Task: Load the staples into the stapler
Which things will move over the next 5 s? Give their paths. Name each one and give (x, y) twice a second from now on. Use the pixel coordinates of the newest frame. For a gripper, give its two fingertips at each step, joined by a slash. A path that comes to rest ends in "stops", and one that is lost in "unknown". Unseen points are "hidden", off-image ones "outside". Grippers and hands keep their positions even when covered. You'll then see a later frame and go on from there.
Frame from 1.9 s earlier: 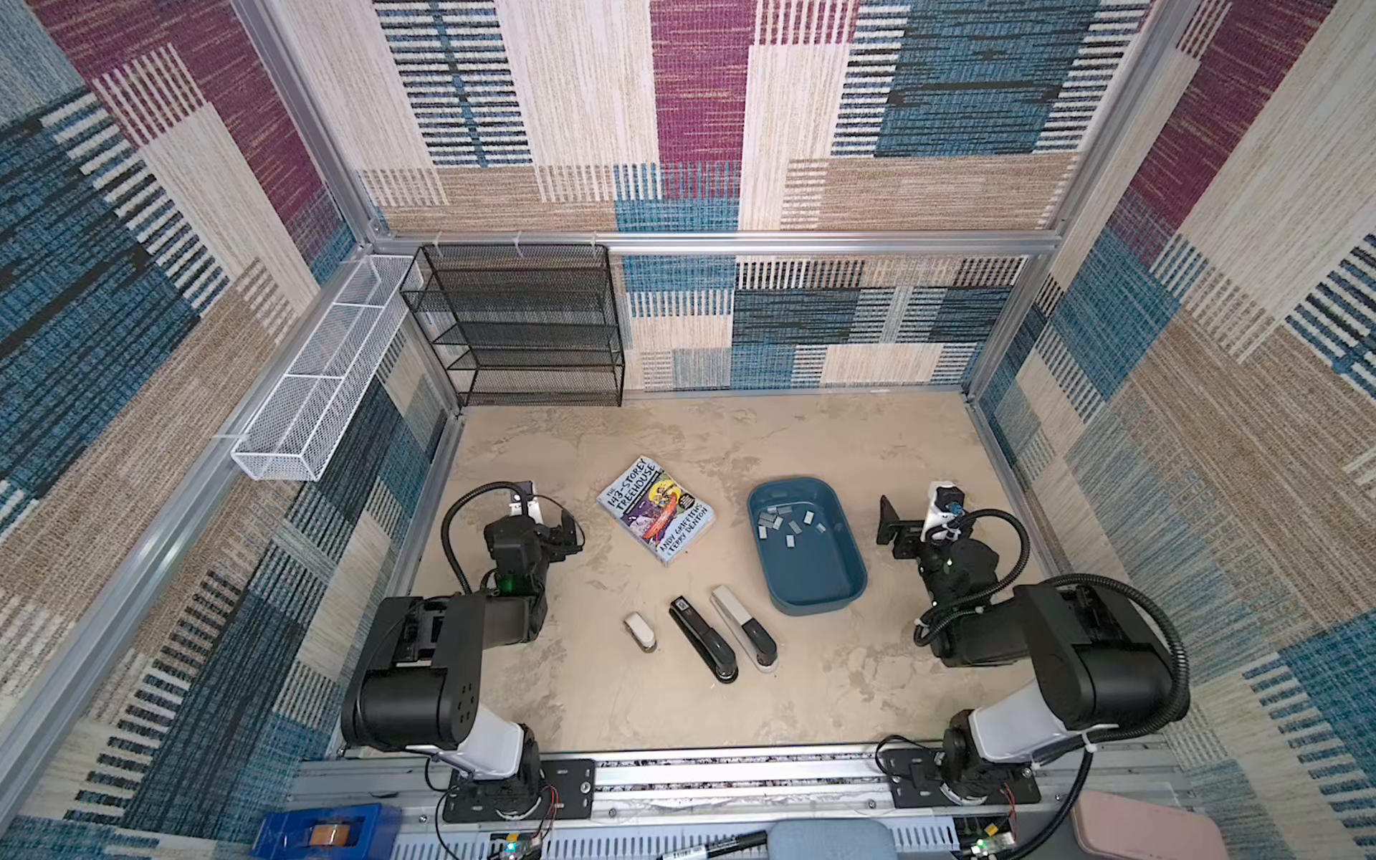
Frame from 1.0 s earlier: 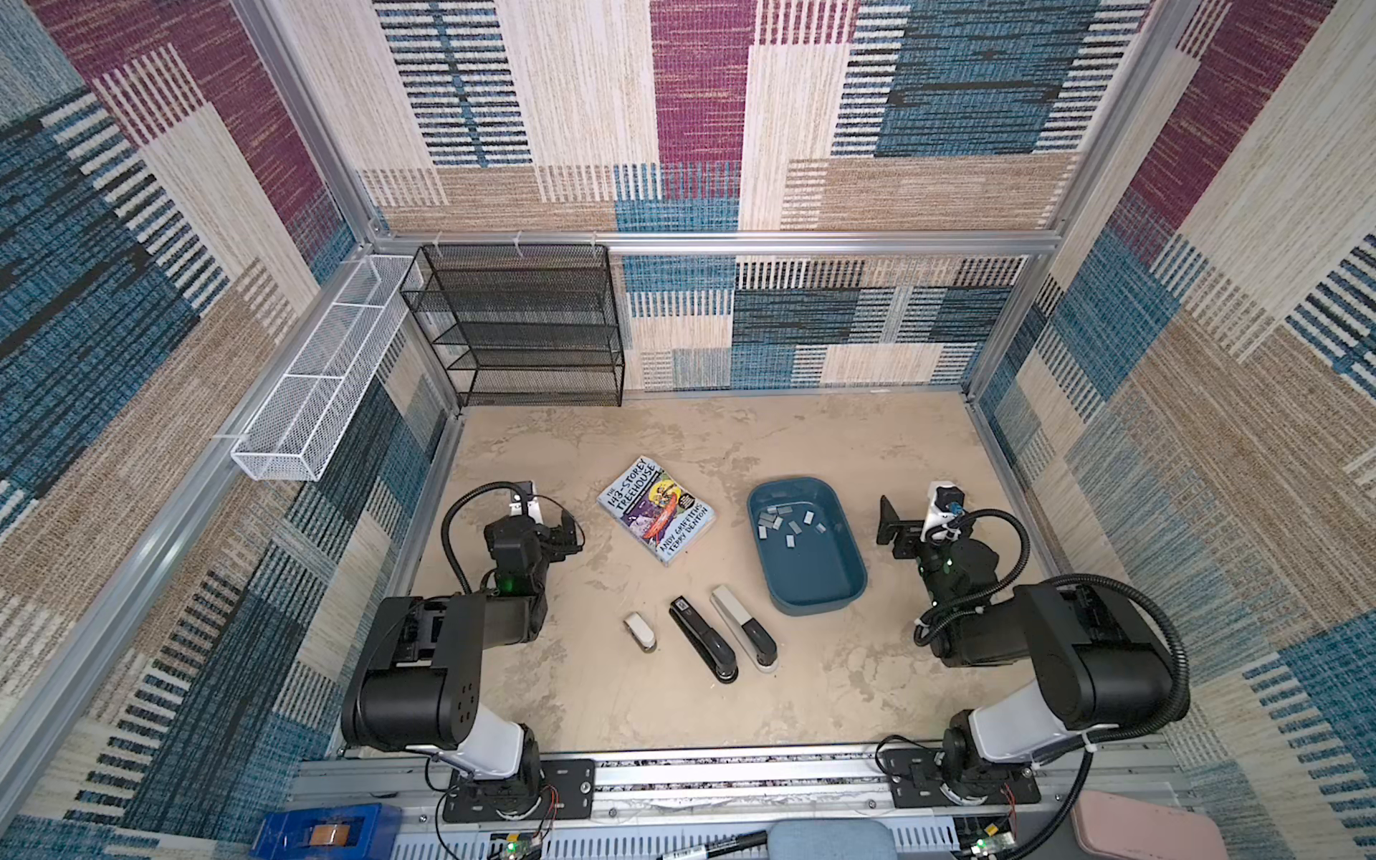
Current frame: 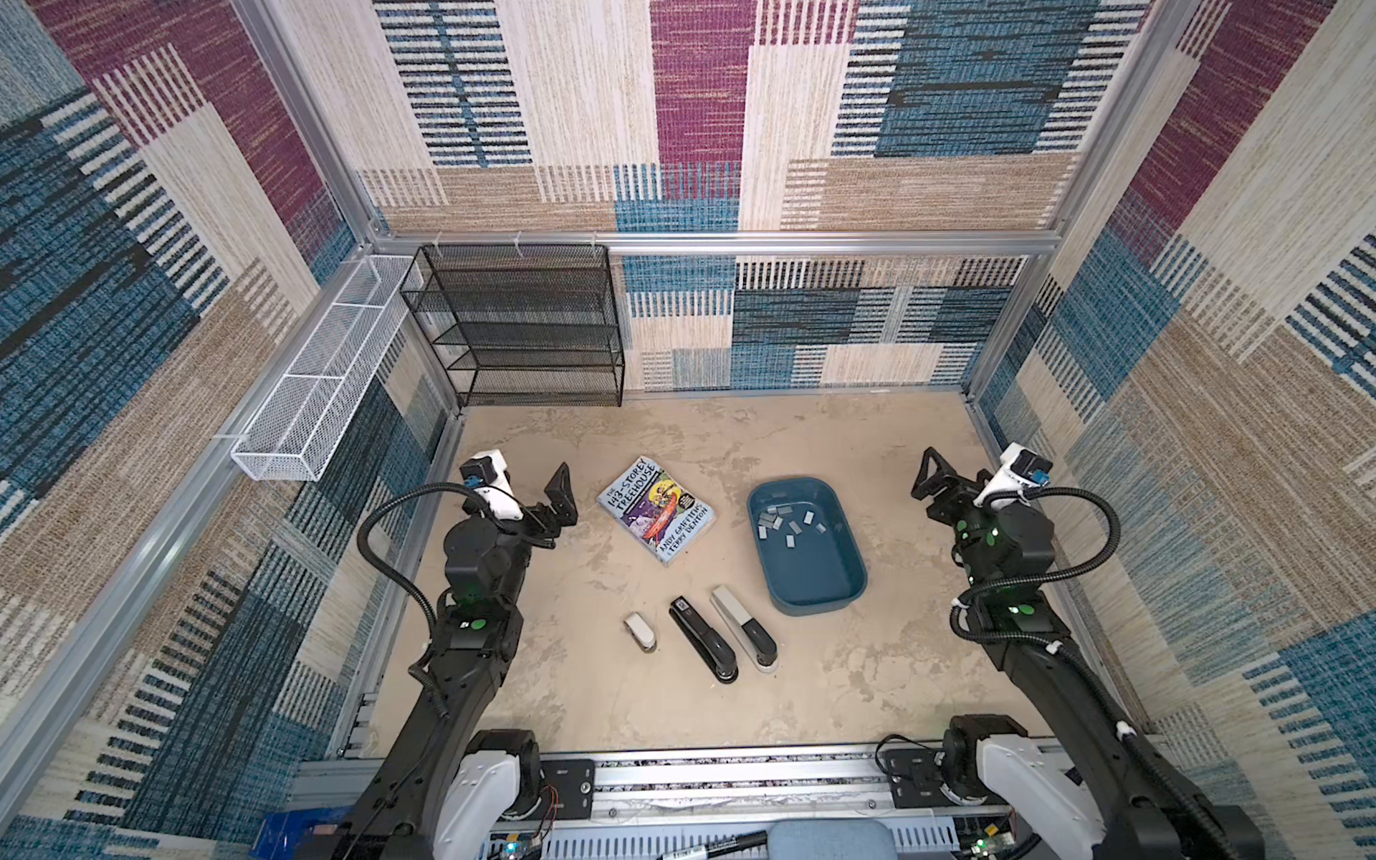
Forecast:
teal tray of staples: (806, 544) (806, 544) (806, 544) (806, 544) (806, 544) (814, 541) (827, 536) stops
robot's left gripper: (506, 474)/(564, 466) (571, 500)/(610, 504) (695, 575)/(709, 614) (752, 607)/(743, 642) (753, 624)/(740, 653) (760, 622)/(747, 648) (765, 623)/(751, 648) (761, 618)/(746, 644) (769, 631)/(752, 655) (765, 636)/(754, 651) (754, 619)/(745, 632)
robot's right gripper: (929, 449)/(979, 470) (785, 510)/(820, 497) (786, 571)/(815, 565) (832, 549)/(863, 556) (834, 516)/(874, 530) (827, 524)/(869, 534) (858, 525)/(892, 536) (865, 496)/(900, 508) (868, 492)/(915, 507) (874, 494)/(922, 509) (865, 507)/(906, 514)

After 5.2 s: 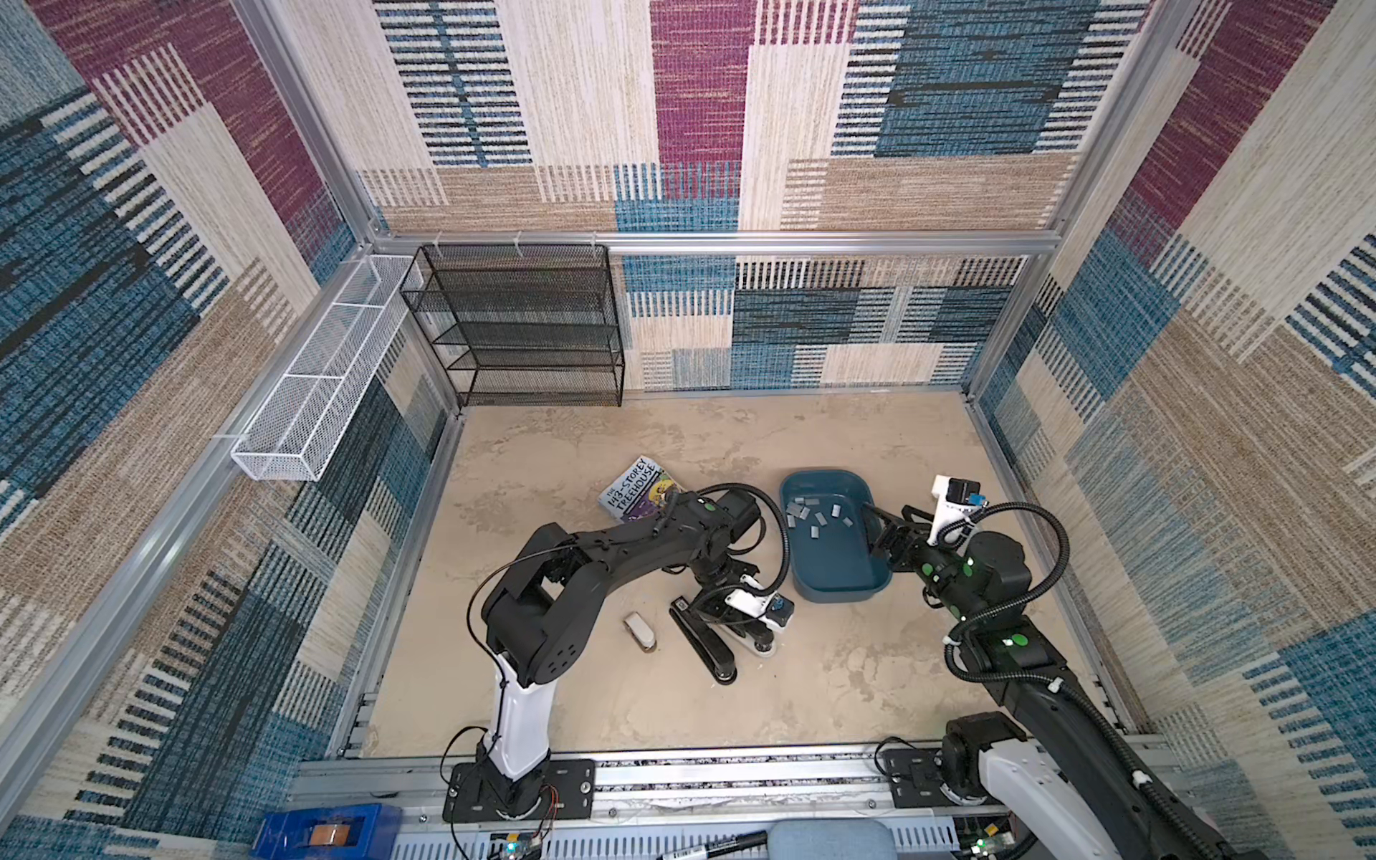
beige and grey stapler: (740, 619) (740, 619) (738, 616) (712, 568) stops
robot's left gripper: (754, 620)/(743, 636) (757, 625)/(746, 641) (755, 625)/(746, 638) (733, 564)/(725, 580) stops
robot's right gripper: (862, 506)/(902, 509) (860, 508)/(898, 508) (858, 514)/(892, 512) (778, 585)/(794, 561) (746, 599)/(758, 571) (736, 592)/(746, 570) (730, 591)/(740, 571) (731, 594)/(741, 576) (730, 594)/(740, 575) (727, 590)/(734, 576) (726, 589)/(730, 581)

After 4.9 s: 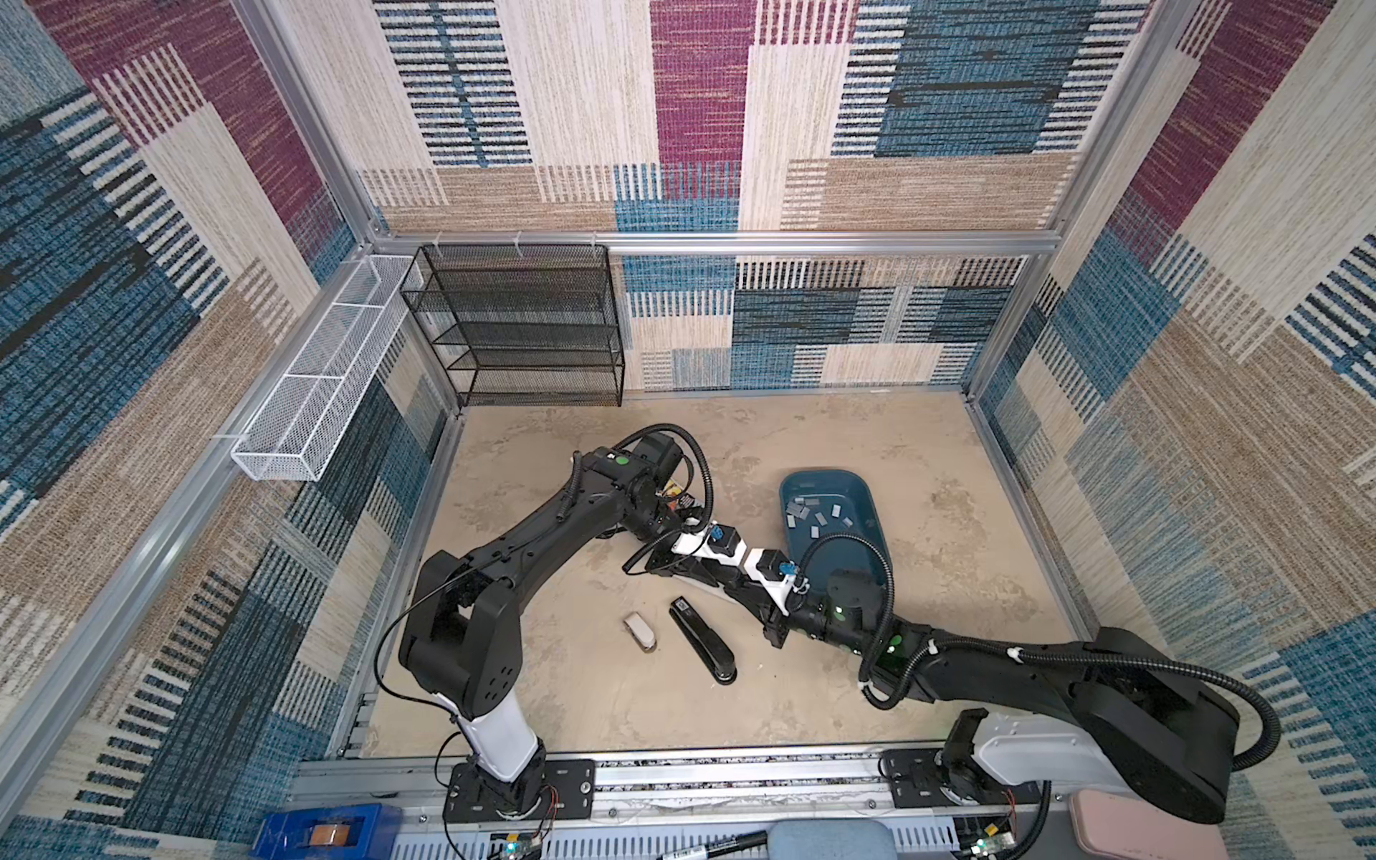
robot's left gripper: (727, 568)/(719, 585) (732, 569)/(724, 586) (737, 572)/(731, 595) (736, 577)/(732, 598) (729, 569)/(726, 591) (734, 576)/(726, 597) (735, 553)/(729, 582) (735, 550)/(733, 574) (731, 538)/(733, 562) (730, 526)/(736, 549) (707, 508)/(718, 530)
robot's right gripper: (725, 588)/(728, 581) (730, 593)/(735, 585) (731, 601)/(737, 594) (734, 606)/(740, 599) (733, 602)/(740, 594) (733, 623)/(739, 614) (736, 622)/(741, 615) (737, 620)/(743, 613) (746, 622)/(753, 616) (752, 637)/(759, 632) (749, 645)/(757, 640)

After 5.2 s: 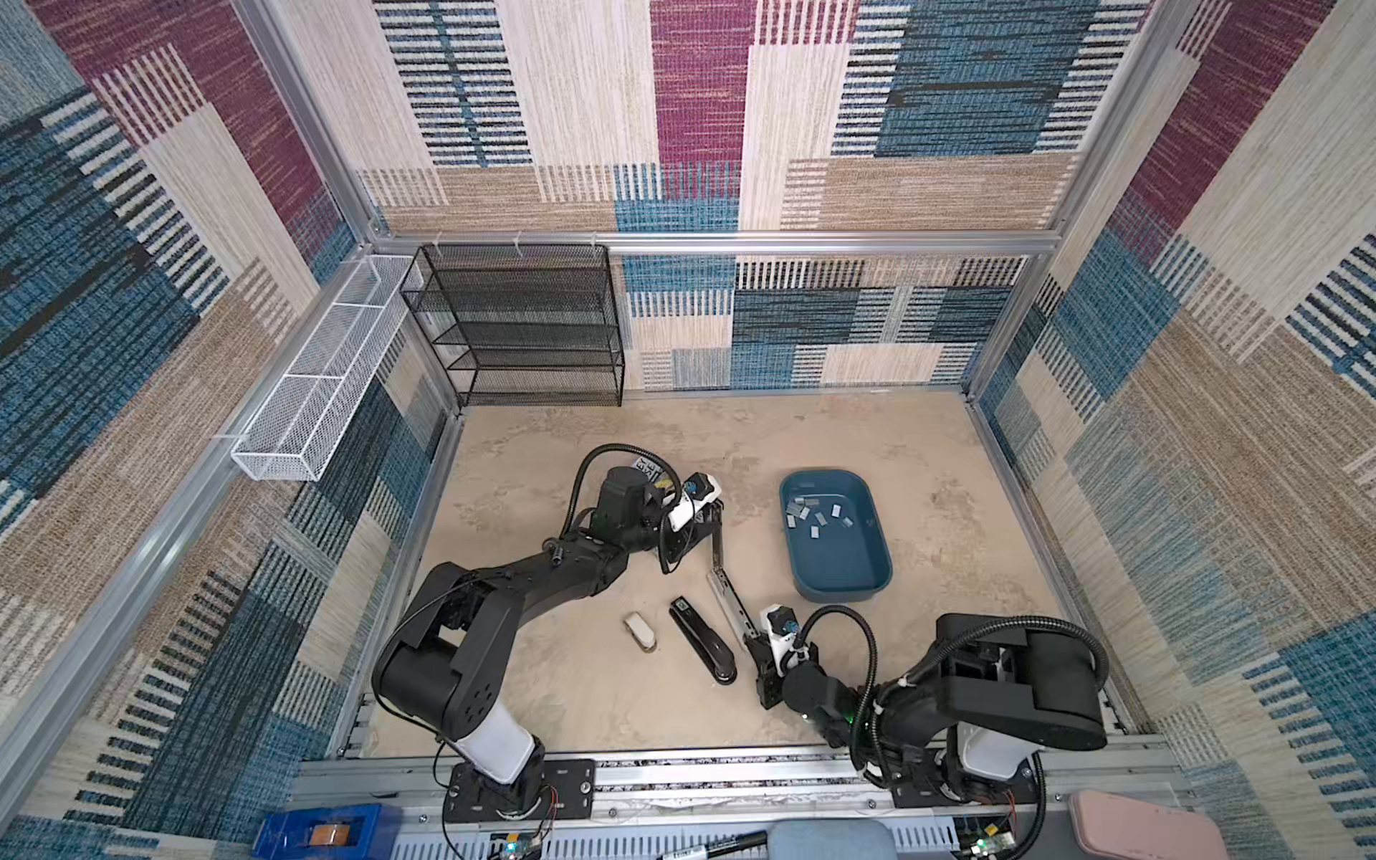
beige and grey stapler: (729, 583) (724, 581) (723, 573) (740, 560) (750, 558) stops
robot's left gripper: (705, 504)/(717, 524) (684, 495)/(703, 515) (656, 448)/(697, 482) (671, 403)/(708, 457) (667, 370)/(708, 426) (713, 556)/(708, 615) (724, 618)/(701, 661) (728, 640)/(709, 671) (722, 647)/(712, 663) stops
robot's right gripper: (748, 643)/(755, 639) (748, 644)/(755, 639) (748, 641)/(756, 637) (767, 629)/(775, 626) (774, 621)/(802, 612) (774, 611)/(807, 602) (808, 564)/(849, 560) (850, 541)/(893, 545) stops

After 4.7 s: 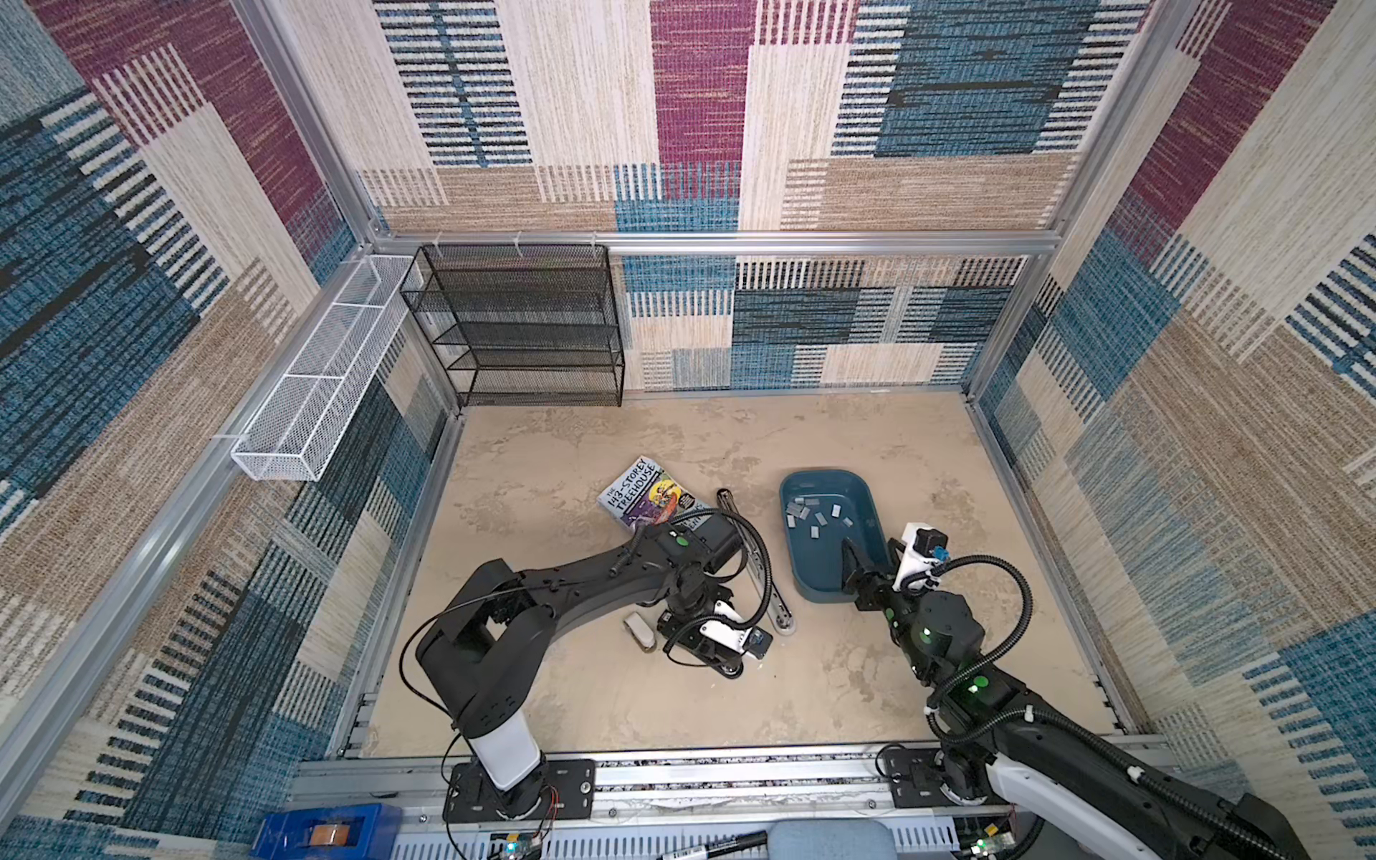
black stapler: (701, 645) (701, 645) (701, 645) (705, 639) (709, 632) (705, 611) (705, 611) (704, 609) (702, 610) (699, 606) (692, 602)
robot's left gripper: (723, 636)/(710, 656) (724, 639)/(710, 662) (724, 641)/(712, 661) (725, 642)/(716, 658) (727, 622)/(718, 640) (724, 599)/(715, 618) (727, 602)/(719, 621) (728, 601)/(720, 620) (725, 604)/(718, 622) (722, 595)/(715, 614) (712, 575)/(706, 595)
robot's right gripper: (845, 541)/(888, 541) (845, 541)/(888, 541) (832, 546)/(870, 540) (807, 588)/(829, 574) (774, 630)/(790, 600) (759, 640)/(774, 612) (734, 622)/(748, 598) (730, 620)/(739, 604) (725, 622)/(731, 610) (722, 622)/(726, 614) (723, 635)/(727, 627)

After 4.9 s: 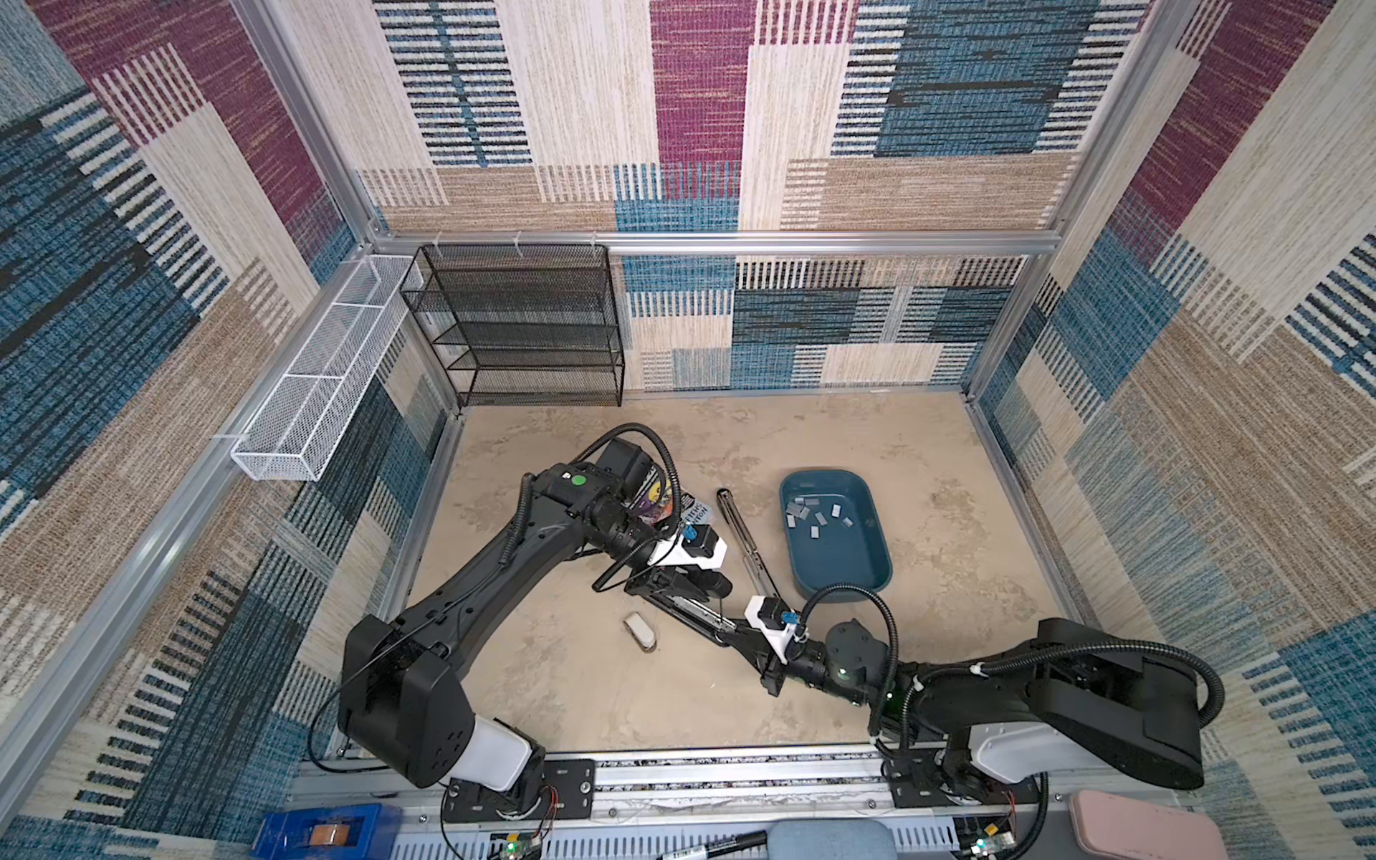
robot's left gripper: (714, 578)/(707, 598) (706, 568)/(702, 588) (696, 542)/(697, 570) (694, 538)/(697, 559) (691, 536)/(697, 556) (687, 537)/(694, 554) (680, 535)/(687, 549) (678, 535)/(686, 546) (669, 538)/(680, 545) (619, 479)/(656, 500) (590, 415)/(641, 431)
robot's right gripper: (722, 634)/(726, 626) (720, 639)/(725, 631) (718, 634)/(723, 626) (726, 630)/(731, 623) (735, 641)/(741, 634) (744, 648)/(750, 642) (746, 656)/(752, 650) (749, 660)/(755, 654) (753, 665)/(759, 659) (751, 674)/(756, 668) (744, 656)/(751, 652)

